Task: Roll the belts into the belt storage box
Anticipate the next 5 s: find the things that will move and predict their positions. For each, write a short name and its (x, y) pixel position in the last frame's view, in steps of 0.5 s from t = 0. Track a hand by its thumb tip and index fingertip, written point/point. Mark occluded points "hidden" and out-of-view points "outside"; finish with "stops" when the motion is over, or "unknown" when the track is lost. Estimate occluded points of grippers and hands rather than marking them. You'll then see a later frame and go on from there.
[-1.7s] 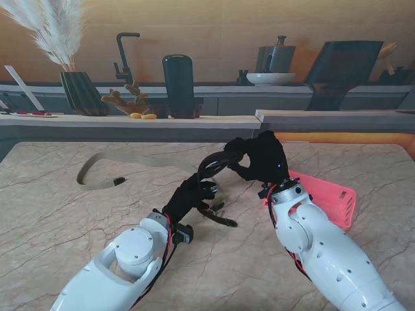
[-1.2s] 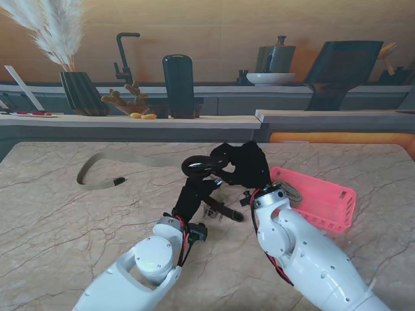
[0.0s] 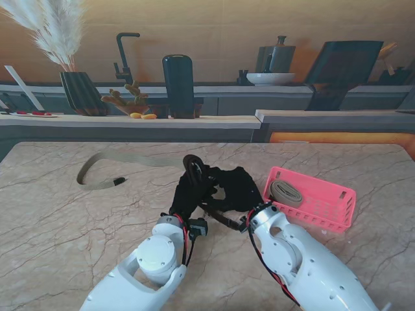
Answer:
dark brown belt: (199, 182) (205, 195) (211, 207) (214, 214) (213, 213) (213, 203) (215, 184) (214, 176) (208, 177) (202, 179) (199, 181)
left hand: (213, 179)/(205, 166) (216, 186)/(214, 182) (220, 192)/(222, 197) (222, 196)/(226, 207) (223, 199)/(224, 210) (219, 194)/(221, 197) (213, 183)/(215, 174) (215, 182)/(211, 169) (212, 181)/(206, 167) (208, 180)/(197, 165) (209, 179)/(193, 161)
right hand: (204, 200)/(207, 171) (212, 206)/(206, 179) (221, 211)/(204, 186) (225, 214)/(205, 192) (224, 215)/(208, 194) (224, 205)/(214, 186) (225, 186)/(223, 167) (222, 180)/(224, 161) (214, 182)/(217, 163) (205, 189)/(209, 169) (200, 198)/(205, 174)

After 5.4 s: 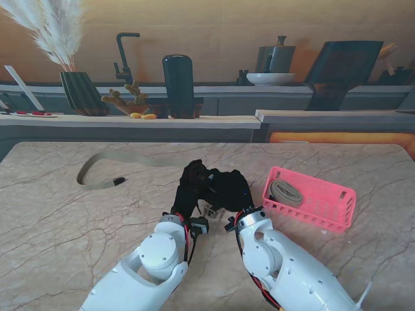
dark brown belt: (200, 179) (202, 183) (203, 184) (204, 186) (205, 187) (205, 191) (206, 196) (208, 202) (212, 206) (212, 209) (210, 212)
left hand: (211, 177)/(200, 161) (211, 180)/(205, 167) (211, 181)/(206, 169) (212, 181)/(208, 170) (213, 182)/(209, 171) (216, 183)/(210, 173) (219, 185)/(211, 176) (220, 187)/(218, 181) (222, 190)/(220, 186) (223, 193)/(220, 188) (221, 194)/(217, 187)
right hand: (202, 196)/(208, 172) (206, 199)/(207, 171) (213, 196)/(212, 175) (220, 192)/(217, 179) (226, 191)/(220, 183) (227, 196)/(221, 187) (231, 198)/(224, 186) (235, 213)/(219, 185) (229, 211)/(210, 181) (223, 212)/(202, 186) (218, 213)/(200, 190)

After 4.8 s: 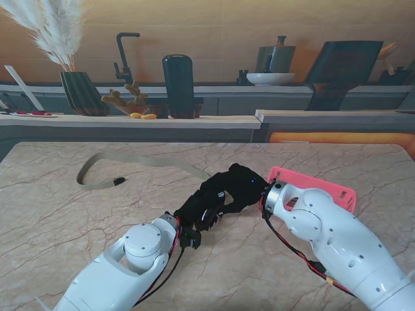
dark brown belt: (211, 211) (208, 214) (207, 215) (207, 216) (209, 214) (217, 207) (237, 195) (274, 180) (299, 179) (317, 184) (323, 195)
left hand: (222, 194)/(219, 188) (217, 194)/(213, 187) (213, 193)/(207, 185) (207, 191)/(203, 187) (207, 186)/(206, 185) (206, 178)/(211, 175) (212, 178)/(212, 168) (208, 184)/(205, 168) (204, 185)/(201, 168) stops
right hand: (219, 213)/(201, 189) (216, 213)/(198, 192) (215, 213)/(196, 194) (214, 214)/(197, 194) (216, 213)/(203, 192) (225, 208)/(214, 187) (245, 196)/(237, 176) (282, 185)/(278, 163) (306, 187)/(306, 163) (321, 194)/(324, 169) (325, 203)/(329, 181)

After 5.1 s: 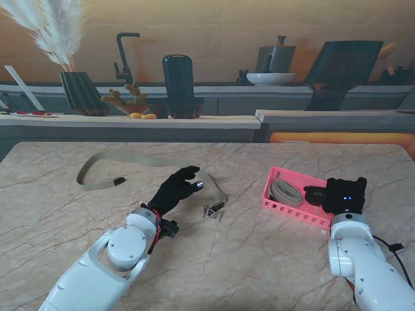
left hand: (202, 184)/(200, 168) (201, 183)/(198, 168) (200, 182)/(197, 168) (198, 182)/(195, 168) (196, 182)/(193, 167) (194, 181)/(191, 167) (193, 181)/(190, 167) (192, 180)/(188, 165) (188, 183)/(189, 170) (200, 188)/(193, 172) (215, 193)/(198, 173)
right hand: (325, 204)/(329, 183) (317, 199)/(325, 181) (309, 193)/(321, 180) (290, 194)/(299, 180) (255, 204)/(249, 184) (231, 208)/(222, 185) (227, 210)/(216, 197) (219, 205)/(215, 197) (219, 194)/(220, 186) (218, 188)/(220, 180) (215, 183)/(218, 175)

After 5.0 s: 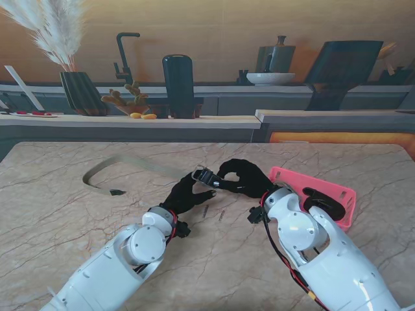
gray woven belt with metal buckle: (155, 174) (157, 173) (159, 173) (163, 176) (166, 178) (168, 181) stops
left hand: (215, 192)/(198, 173) (222, 191)/(206, 174) (225, 189)/(217, 178) (225, 189)/(216, 177) (225, 189)/(215, 176) (224, 189)/(215, 177) (222, 190)/(216, 178) (220, 189)/(214, 177) stops
right hand: (215, 183)/(219, 176) (212, 175)/(216, 168) (215, 168)/(220, 162) (216, 166)/(221, 162) (216, 165)/(221, 162) (217, 167)/(223, 166) (220, 172)/(224, 166) (222, 176)/(224, 160) (218, 190)/(220, 166) (214, 187)/(217, 171) (216, 180)/(219, 165)

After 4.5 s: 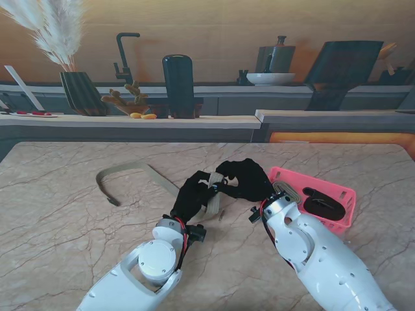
gray woven belt with metal buckle: (168, 183) (168, 181) (168, 180) (169, 179) (173, 180) stops
left hand: (216, 188)/(212, 176) (217, 189)/(214, 177) (219, 191)/(215, 178) (220, 192)/(216, 179) (220, 193)/(214, 180) (220, 194)/(212, 181) (213, 192)/(208, 174) (208, 189)/(202, 157) (208, 189)/(198, 148) (207, 188)/(213, 162) (210, 188)/(217, 168)
right hand: (213, 187)/(217, 171) (216, 179)/(219, 165) (218, 172)/(221, 159) (219, 165)/(223, 154) (216, 161)/(221, 151) (213, 157)/(220, 148) (211, 163)/(219, 157) (209, 166)/(217, 163) (209, 168)/(217, 167) (205, 171)/(212, 171) (208, 172)/(215, 174)

